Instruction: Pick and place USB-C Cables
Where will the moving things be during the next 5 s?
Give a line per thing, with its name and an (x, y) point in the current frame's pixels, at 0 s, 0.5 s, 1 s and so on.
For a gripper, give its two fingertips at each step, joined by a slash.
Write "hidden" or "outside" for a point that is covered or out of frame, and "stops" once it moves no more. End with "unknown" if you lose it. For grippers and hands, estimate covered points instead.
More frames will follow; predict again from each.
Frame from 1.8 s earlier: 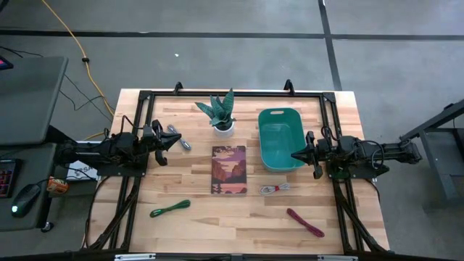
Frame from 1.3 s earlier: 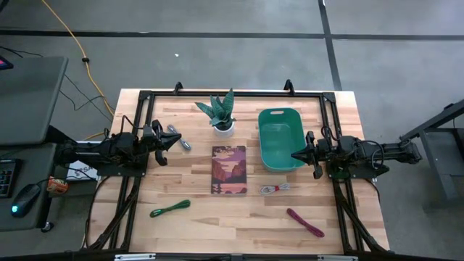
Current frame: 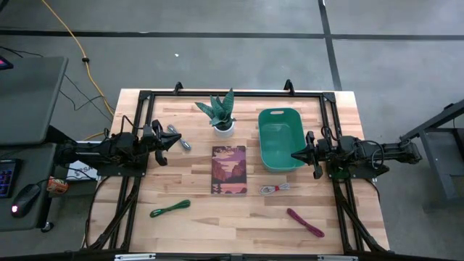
robot's right gripper: (291, 155)/(291, 155) (291, 155)/(291, 155) (291, 155)/(291, 155) (291, 155)/(291, 155) (291, 155)/(291, 155) (291, 155)/(291, 155) (297, 147)/(297, 147) (295, 145)/(295, 135) (295, 147)/(294, 135) (295, 144)/(295, 134) (297, 136)/(297, 125)

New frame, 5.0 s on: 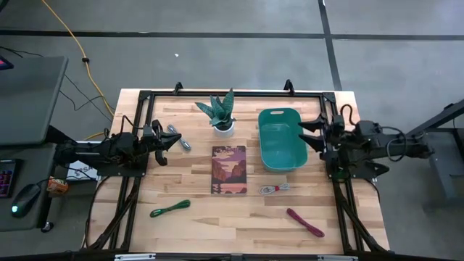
maroon coiled cable: (305, 223) (305, 223) (305, 223) (305, 223) (305, 223) hidden hidden hidden (273, 188) (279, 166) (280, 150)
robot's right gripper: (297, 136)/(297, 125) (286, 177)/(286, 167) (297, 215)/(304, 205) (302, 225)/(310, 216) (298, 228)/(306, 219) (303, 226)/(308, 220) (308, 223)/(308, 222) (289, 223)/(289, 223) (265, 183)/(265, 183) (274, 171)/(274, 171) (276, 138)/(276, 138)

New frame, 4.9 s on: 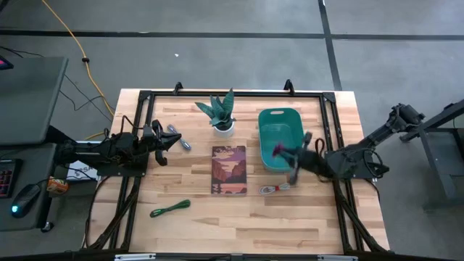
robot's left gripper: (181, 136)/(181, 136) (181, 136)/(181, 136) (181, 136)/(181, 136) (181, 136)/(181, 136) (181, 136)/(181, 136) (181, 136)/(181, 136) (181, 136)/(181, 136) (181, 136)/(181, 136) (181, 136)/(181, 136) (181, 136)/(181, 136) (174, 127)/(174, 127)
robot's right gripper: (276, 147)/(276, 146) (282, 130)/(282, 130) (278, 143)/(278, 143) (277, 147)/(278, 146) (276, 148)/(280, 144) (281, 141)/(287, 134) (264, 147)/(268, 138) stops

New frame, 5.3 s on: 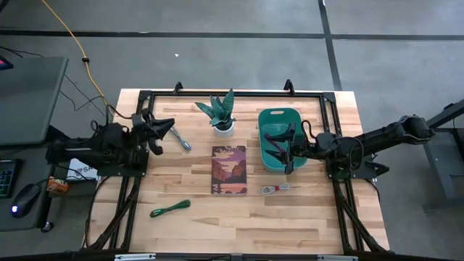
gray coiled cable: (179, 138) (179, 138) (179, 138) (179, 138) (179, 138) hidden hidden hidden (177, 122) (181, 118) (190, 143)
robot's left gripper: (175, 120)/(176, 122) (180, 121)/(182, 128) (174, 115)/(181, 120) (170, 132)/(179, 136) (174, 138)/(182, 136) (173, 136)/(181, 134) (174, 136)/(179, 135) (175, 135)/(175, 135) (179, 118)/(179, 118) (181, 111)/(181, 111) (193, 148)/(193, 148)

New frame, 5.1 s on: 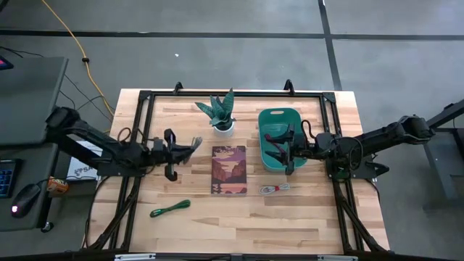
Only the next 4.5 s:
gray coiled cable: (192, 150) (202, 154) (217, 161) (220, 164) (223, 166) (227, 167) (228, 167) (246, 159) (259, 150) (270, 141)
robot's left gripper: (194, 150)/(194, 150) (203, 152)/(203, 152) (221, 161)/(221, 161) (222, 163)/(222, 163) (228, 168)/(228, 168) (231, 168)/(231, 168) (231, 168)/(231, 169) (211, 153)/(213, 161) (187, 146)/(188, 154) (187, 146)/(188, 154)
robot's right gripper: (265, 152)/(266, 141) (257, 154)/(258, 143) (230, 164)/(230, 152) (227, 172)/(225, 160) (225, 164)/(225, 152) (226, 171)/(225, 159) (226, 167)/(226, 165) (238, 156)/(238, 156) (268, 146)/(268, 146) (270, 139)/(270, 139)

